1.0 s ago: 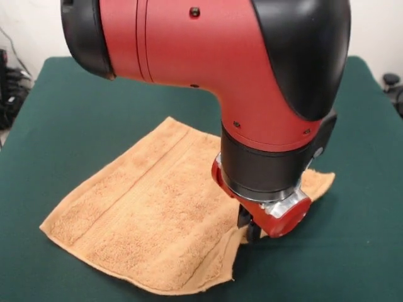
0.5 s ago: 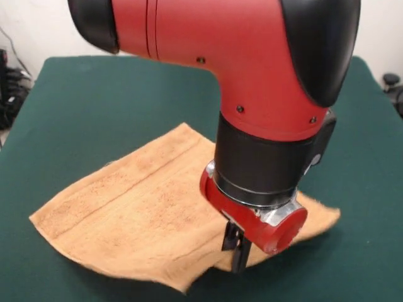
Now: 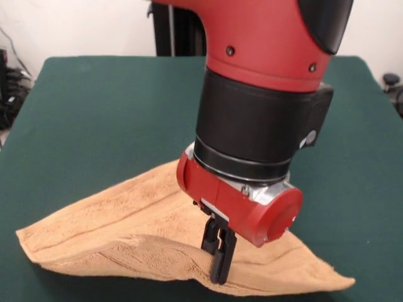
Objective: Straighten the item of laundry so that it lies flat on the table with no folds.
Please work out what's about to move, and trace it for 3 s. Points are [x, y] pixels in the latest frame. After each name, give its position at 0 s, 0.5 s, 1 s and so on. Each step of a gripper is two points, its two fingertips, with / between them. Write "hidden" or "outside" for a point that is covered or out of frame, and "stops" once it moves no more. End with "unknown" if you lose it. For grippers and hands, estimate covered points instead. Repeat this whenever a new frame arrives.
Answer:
orange towel: [181, 235] [180, 246] [177, 254] [173, 267] stops
gripper: [208, 281]/[208, 281] [206, 281]/[206, 281] [207, 291]/[200, 284] outside/[186, 273] [198, 272]/[171, 244] [68, 153]/[56, 132] outside

